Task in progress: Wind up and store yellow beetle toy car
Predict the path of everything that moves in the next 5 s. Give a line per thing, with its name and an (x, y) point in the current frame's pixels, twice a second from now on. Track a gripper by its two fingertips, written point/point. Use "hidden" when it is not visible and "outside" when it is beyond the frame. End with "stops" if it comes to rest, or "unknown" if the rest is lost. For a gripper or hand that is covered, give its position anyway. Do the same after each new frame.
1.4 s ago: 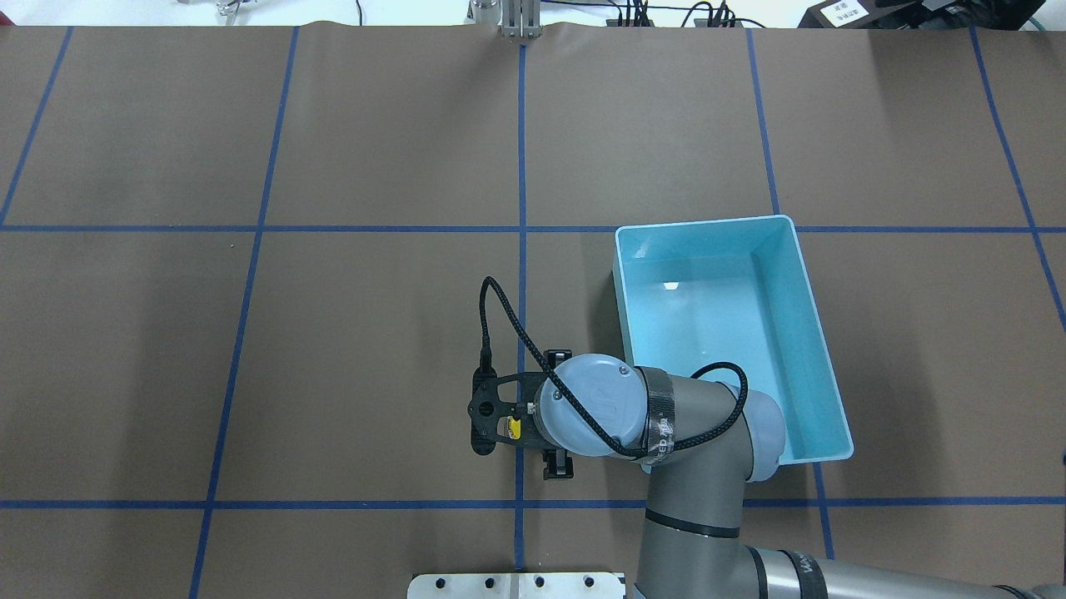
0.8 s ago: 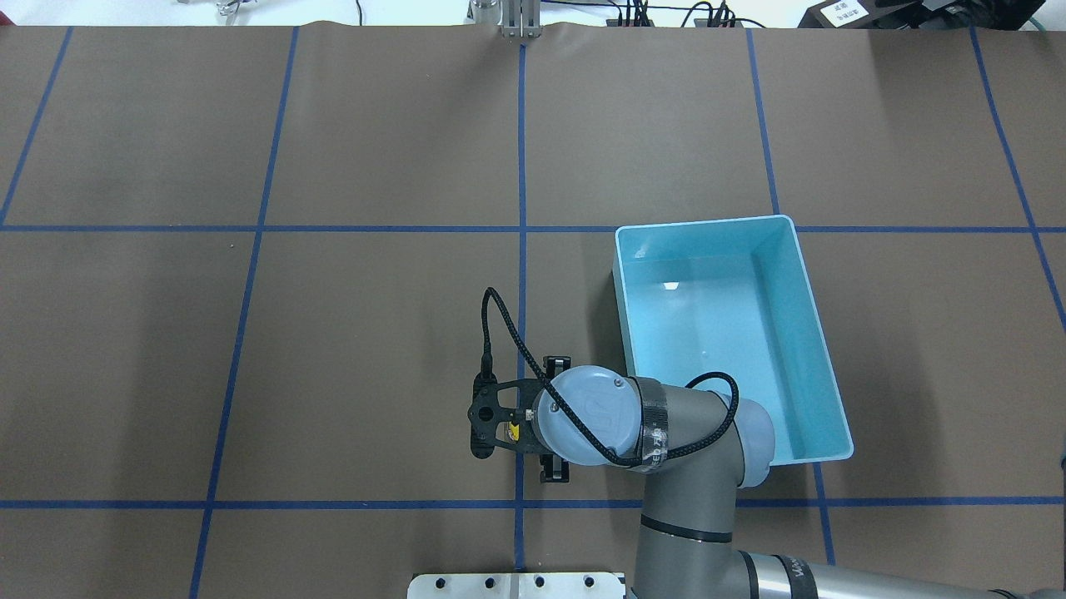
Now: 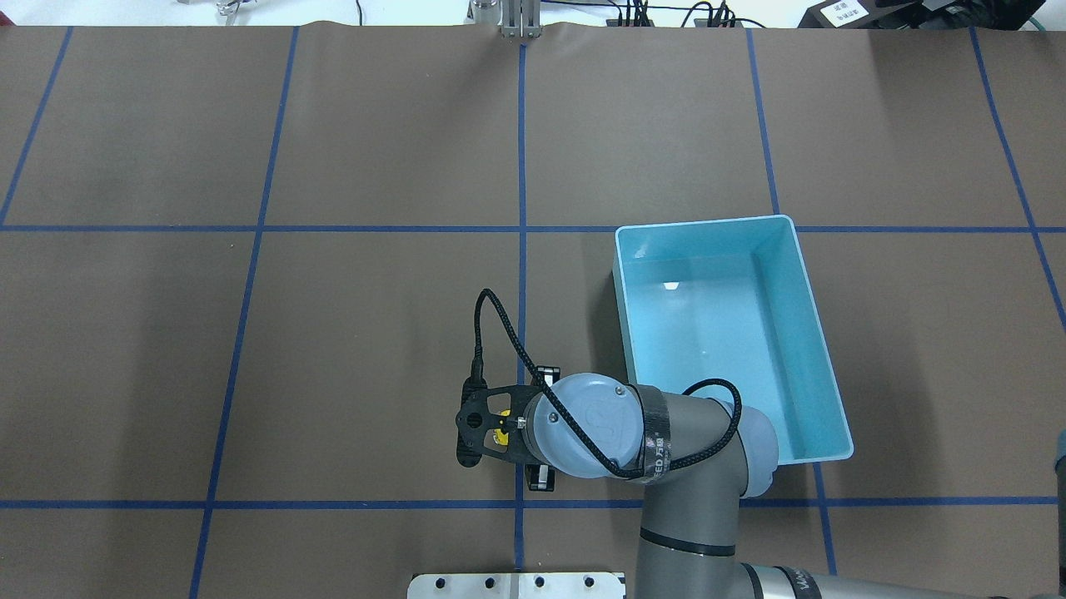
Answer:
yellow beetle toy car: (531, 431) (594, 393) (657, 356) (702, 332) (692, 349) (690, 357) stops
robot's right gripper: (540, 445)/(542, 412) (519, 385)/(523, 346) (666, 329)/(665, 289) (713, 342)/(709, 307) (704, 361)/(700, 329) (709, 381)/(705, 343) (713, 371)/(710, 303) (806, 228)/(838, 166) (1022, 153)/outside outside outside

